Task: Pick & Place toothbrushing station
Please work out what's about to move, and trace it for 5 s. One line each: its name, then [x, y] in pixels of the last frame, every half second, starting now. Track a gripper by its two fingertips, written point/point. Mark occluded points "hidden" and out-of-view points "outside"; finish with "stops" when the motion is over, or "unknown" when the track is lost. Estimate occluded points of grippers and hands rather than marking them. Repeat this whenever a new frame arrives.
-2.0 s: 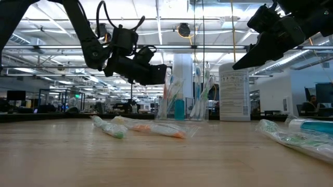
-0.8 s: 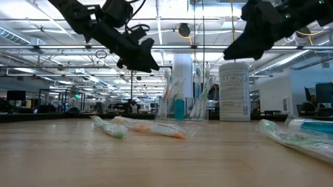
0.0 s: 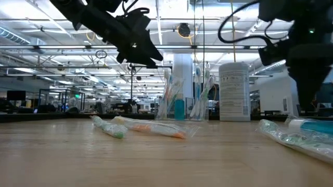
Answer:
wrapped purple toothbrush: [320, 125] [317, 126] [284, 108] [223, 68] [193, 60] [193, 79] [193, 91] [194, 92] [196, 92] stops
robot's left gripper: [156, 64]/[162, 59] [157, 61]/[163, 55] [155, 64]/[161, 59] [154, 66]/[159, 61] [152, 68]/[156, 64] [148, 71]/[151, 68] [148, 71]/[151, 67] [151, 68]/[155, 63] [151, 67]/[155, 62] [152, 66]/[157, 60] [155, 62]/[160, 56]
robot's right gripper: [306, 104]/[306, 103] [319, 123]/[320, 121] [288, 115]/[288, 115] [192, 20]/[193, 20] [188, 55]/[188, 56] [194, 73]/[194, 73] [197, 81]/[199, 80] [196, 81]/[199, 80] [200, 81]/[206, 77] [222, 86]/[226, 89] [259, 92]/[264, 102]

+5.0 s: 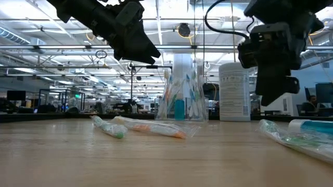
small blue mouthwash bottle: [316, 128] [318, 128] [320, 128] [321, 128] [279, 112] [206, 82] [189, 74] [186, 74] [183, 75] [181, 74] [180, 73]
robot's left gripper: [155, 62]/[160, 56] [156, 60]/[161, 53] [157, 58]/[162, 51] [157, 58]/[162, 51] [157, 58]/[162, 51] [160, 54]/[166, 45] [178, 68]/[185, 56] [182, 71]/[188, 61] [183, 69]/[186, 64] [181, 71]/[184, 67] [179, 63]/[183, 62]
robot's right gripper: [259, 92]/[264, 102] [296, 105]/[302, 115] [300, 124]/[310, 134] [297, 128]/[304, 134] [247, 98]/[249, 106] [188, 63]/[189, 68] [183, 55]/[183, 59] [182, 54]/[183, 59] [183, 57]/[184, 62] [196, 51]/[196, 56] [210, 39]/[210, 44]

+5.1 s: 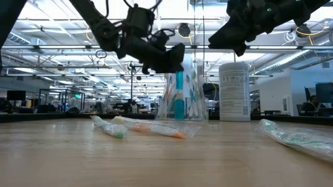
small blue mouthwash bottle: [180, 73] [173, 82] [171, 83] [172, 90] [172, 95] [171, 105] stops
wrapped green toothbrush: [109, 127] [109, 127] [109, 127] [109, 127] [109, 127] [109, 127] [109, 127] [109, 127] [111, 127] [104, 125] [108, 107]
robot's left gripper: [179, 70]/[183, 69] [173, 77]/[177, 76] [171, 80]/[175, 78] [172, 87]/[176, 86] [170, 90]/[176, 89] [170, 88]/[177, 88] [160, 72]/[166, 69] [119, 91]/[127, 82] [86, 126]/[102, 124] [95, 126]/[109, 125] [113, 109]/[114, 109]
robot's right gripper: [211, 41]/[211, 46] [212, 44]/[212, 49] [212, 44]/[212, 49] [213, 45]/[213, 50] [213, 45]/[213, 50] [213, 45]/[213, 50] [213, 45]/[213, 50] [214, 47]/[214, 52] [214, 47]/[213, 51] [212, 44]/[211, 47] [210, 40]/[209, 43]

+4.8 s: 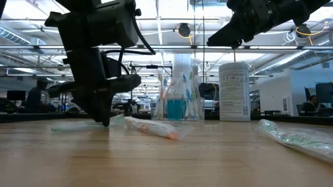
wrapped green toothbrush: [89, 124] [137, 81] [166, 63] [166, 81] [163, 94] stops
wrapped green and white toothbrush: [298, 140] [298, 140] [298, 140] [298, 140] [298, 140] [298, 140] [298, 140] [298, 140] [298, 140] [296, 141] [285, 139]
robot's left gripper: [103, 125]/[106, 125] [131, 55]/[131, 54] [159, 47]/[159, 47] [167, 72]/[167, 72] [170, 83]/[170, 83] [162, 87]/[165, 88] [151, 64]/[157, 62] [144, 67]/[148, 63] [146, 63]/[150, 59] [148, 60]/[152, 57] [148, 60]/[152, 57]
robot's right gripper: [210, 40]/[209, 43] [210, 40]/[209, 42] [210, 40]/[209, 42] [210, 40]/[209, 43] [210, 40]/[209, 43] [210, 40]/[209, 43] [206, 29]/[205, 34] [218, 29]/[217, 39] [297, 86]/[300, 99] [290, 130]/[297, 143] [260, 142]/[262, 145]

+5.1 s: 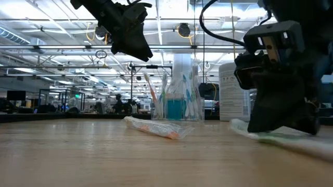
wrapped green and white toothbrush: [283, 139] [230, 96] [211, 75] [196, 63] [198, 82] [201, 91] [198, 92] stops
wrapped orange toothbrush: [157, 128] [157, 128] [157, 128] [157, 128] [157, 128] [157, 128] [157, 128] [157, 128] [154, 128] [138, 126] [144, 103]
robot's left gripper: [148, 60]/[152, 57] [148, 50]/[151, 45] [144, 34]/[147, 28] [144, 34]/[147, 28] [144, 34]/[147, 28] [144, 34]/[147, 28] [142, 36]/[146, 29] [134, 65]/[141, 57] [130, 125]/[143, 119] [135, 126]/[141, 124] [157, 92]/[157, 92]
robot's right gripper: [256, 142]/[257, 143] [212, 74]/[212, 74] [201, 34]/[201, 34] [199, 52]/[199, 52] [198, 71]/[198, 71] [205, 82]/[206, 82] [212, 83]/[215, 83] [224, 88]/[228, 89] stops

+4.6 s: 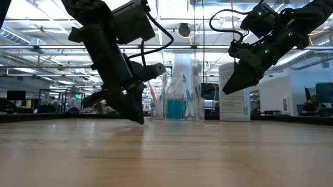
wrapped orange toothbrush: [134, 125] [146, 98] [158, 71] [161, 74] [162, 84] [162, 95] stops
robot's left gripper: [138, 125]/[140, 124] [158, 74]/[159, 74] [163, 49]/[163, 49] [162, 74]/[162, 74] [166, 80]/[167, 81] [166, 83]/[168, 83] [162, 76]/[169, 77] [154, 68]/[160, 66] stops
robot's right gripper: [225, 89]/[227, 90] [225, 89]/[227, 91] [225, 89]/[227, 90] [225, 89]/[227, 91] [225, 89]/[227, 90] [225, 89]/[227, 91] [224, 86]/[228, 91] [249, 54]/[251, 66] outside outside outside

